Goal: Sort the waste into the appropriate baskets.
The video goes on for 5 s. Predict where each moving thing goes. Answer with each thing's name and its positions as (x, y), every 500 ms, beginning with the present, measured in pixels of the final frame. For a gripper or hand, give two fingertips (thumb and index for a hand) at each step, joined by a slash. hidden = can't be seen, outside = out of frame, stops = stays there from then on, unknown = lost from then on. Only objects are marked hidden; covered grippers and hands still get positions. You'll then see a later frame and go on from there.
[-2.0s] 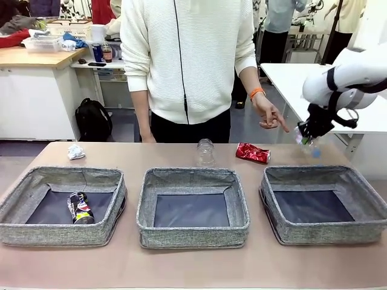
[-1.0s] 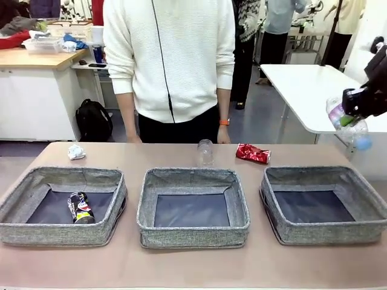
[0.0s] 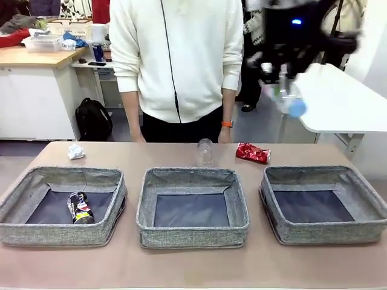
clear plastic bottle with blue cap: (283, 97) (209, 77) (203, 56) (197, 35) (195, 32) (195, 33) (195, 33) (195, 33) (196, 33) (204, 33) (258, 60)
hand on the left: (146, 147)/(142, 155) (161, 147)/(157, 155) (162, 147)/(158, 154) (163, 146)/(158, 154) (162, 146)/(158, 154) (161, 146)/(157, 154) (160, 146)/(155, 154) (159, 147)/(155, 154) stops
hand on the right: (219, 148)/(223, 155) (229, 149)/(232, 157) (230, 150)/(233, 158) (230, 150)/(233, 158) (229, 150)/(232, 158) (226, 146)/(229, 152) (222, 140)/(225, 144) (250, 127)/(269, 136) (263, 125)/(291, 135) (265, 125)/(294, 136) (267, 126)/(296, 137)
robot's right gripper: (295, 95)/(288, 97) (221, 82)/(214, 82) (197, 60)/(190, 59) (198, 33)/(191, 31) (198, 35)/(191, 34) (198, 35)/(191, 34) (198, 35)/(191, 34) (198, 35)/(191, 34) (198, 35)/(191, 34) (198, 35)/(191, 34) (250, 45)/(243, 44)

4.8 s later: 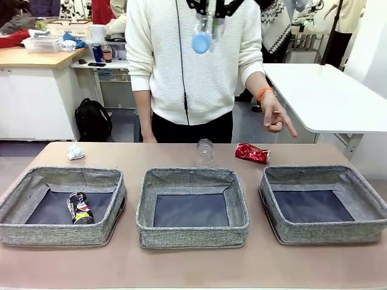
clear plastic bottle with blue cap: (209, 33) (332, 101) (354, 156) (350, 172) (334, 183) (319, 201) (318, 201) stops
hand on the left: (157, 147)/(152, 155) (157, 147)/(152, 155) (156, 147)/(152, 155) (156, 147)/(152, 155) (156, 147)/(152, 155) (156, 147)/(152, 155) (152, 147)/(148, 155) (144, 147)/(141, 155) (138, 147)/(134, 155) (138, 147)/(134, 155) (149, 147)/(145, 155)
hand on the right: (267, 126)/(296, 137) (267, 126)/(296, 137) (268, 126)/(298, 138) (268, 126)/(296, 138) (267, 127)/(295, 138) (267, 127)/(295, 138) (251, 127)/(272, 137) (218, 133)/(223, 138) (213, 147)/(218, 154) (213, 148)/(217, 155) (217, 149)/(221, 156)
robot's right gripper: (210, 36)/(203, 34) (323, 91)/(315, 91) (361, 162)/(354, 160) (349, 174)/(343, 172) (362, 174)/(327, 159) (356, 170)/(327, 157) (353, 168)/(320, 150) (277, 107)/(260, 71) (296, 80)/(300, 27) (308, 116)/(303, 74) (307, 113)/(303, 69)

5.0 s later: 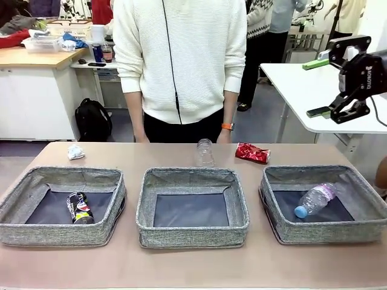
hand on the right: (217, 149)/(221, 156) (218, 145)/(223, 151) (214, 130)/(220, 140) (204, 109)/(211, 127) (194, 106)/(205, 126) stops
robot's right gripper: (307, 113)/(303, 69) (308, 113)/(303, 69) (308, 113)/(303, 69) (308, 113)/(303, 69) (308, 113)/(303, 69) (300, 124)/(286, 89) (253, 142)/(225, 130) (243, 143)/(216, 135) (228, 139)/(202, 135) (222, 140)/(199, 138) (220, 149)/(198, 147)

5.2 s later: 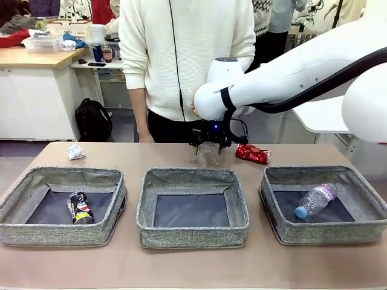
clear plastic cup: (207, 155) (207, 156) (208, 156) (208, 156) (214, 153) (233, 132) (239, 127) (212, 120) (180, 77) (177, 40) (190, 28)
hand on the left: (154, 146)/(150, 153) (154, 146)/(150, 153) (154, 146)/(150, 153) (154, 146)/(150, 153) (154, 146)/(150, 153) (151, 146)/(147, 154) (143, 147)/(139, 155) (139, 147)/(135, 155) (144, 147)/(140, 155) (156, 147)/(152, 155) (160, 146)/(156, 154)
hand on the right: (192, 107)/(203, 127) (193, 107)/(204, 127) (193, 108)/(204, 127) (193, 108)/(204, 127) (193, 108)/(204, 127) (202, 126)/(202, 136) (211, 141)/(213, 148) (213, 147)/(218, 154) (215, 148)/(219, 155) (222, 149)/(225, 157) (224, 149)/(227, 157)
robot's right gripper: (219, 153)/(196, 151) (218, 158)/(196, 156) (215, 157)/(199, 157) (212, 157)/(203, 156) (211, 160)/(210, 160) (229, 131)/(228, 131) (233, 130)/(232, 130) (223, 129)/(221, 129) (174, 79)/(173, 78) (178, 49)/(176, 48) (198, 27)/(196, 27)

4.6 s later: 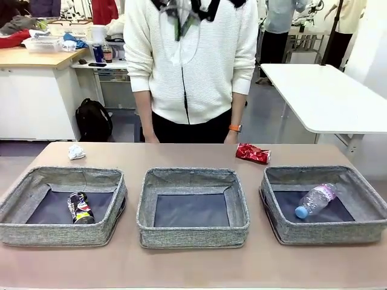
clear plastic cup: (180, 34) (193, 27) (195, 30) (195, 40) (195, 37) (195, 37) (195, 37) (195, 37) (195, 37) (201, 38) (258, 86)
hand on the right: (224, 149)/(227, 157) (224, 149)/(227, 157) (222, 149)/(226, 157) (221, 149)/(225, 156) (221, 149)/(224, 156) (221, 149)/(225, 156) (217, 137)/(216, 141) (243, 125)/(261, 136) (256, 130)/(281, 145) (260, 134)/(286, 150) (261, 135)/(287, 151)
robot's right gripper: (181, 41)/(179, 40) (199, 28)/(196, 28) (198, 27)/(196, 27) (197, 46)/(195, 46) (197, 41)/(195, 40) (197, 41)/(195, 41) (197, 41)/(195, 41) (197, 41)/(195, 41) (197, 41)/(195, 41) (197, 41)/(195, 41) (272, 62)/(270, 62)

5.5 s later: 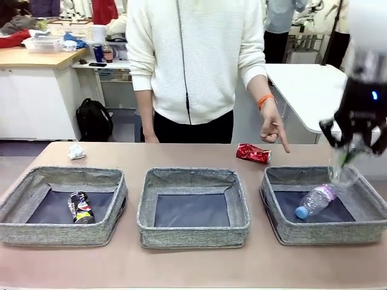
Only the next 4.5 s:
clear plastic cup: (345, 165) (337, 186) (329, 182) (310, 203) stops
hand on the left: (159, 147)/(155, 155) (158, 147)/(154, 155) (158, 147)/(154, 155) (157, 147)/(153, 155) (155, 146)/(151, 154) (150, 147)/(145, 155) (141, 147)/(138, 155) (142, 147)/(138, 154) (146, 146)/(142, 153) (158, 143)/(152, 149)
hand on the right: (263, 136)/(288, 152) (262, 136)/(287, 152) (261, 136)/(287, 152) (260, 136)/(286, 152) (252, 131)/(274, 145) (219, 121)/(227, 128) (216, 143)/(221, 150) (213, 148)/(218, 155) (213, 148)/(216, 156) (218, 149)/(221, 157)
robot's right gripper: (342, 155)/(340, 154) (334, 187)/(333, 186) (330, 185)/(318, 180) (332, 183)/(314, 175) (343, 181)/(308, 167) (298, 137)/(271, 107) (308, 65)/(314, 4) (300, 147)/(293, 105) (302, 136)/(298, 89) (302, 137)/(298, 89)

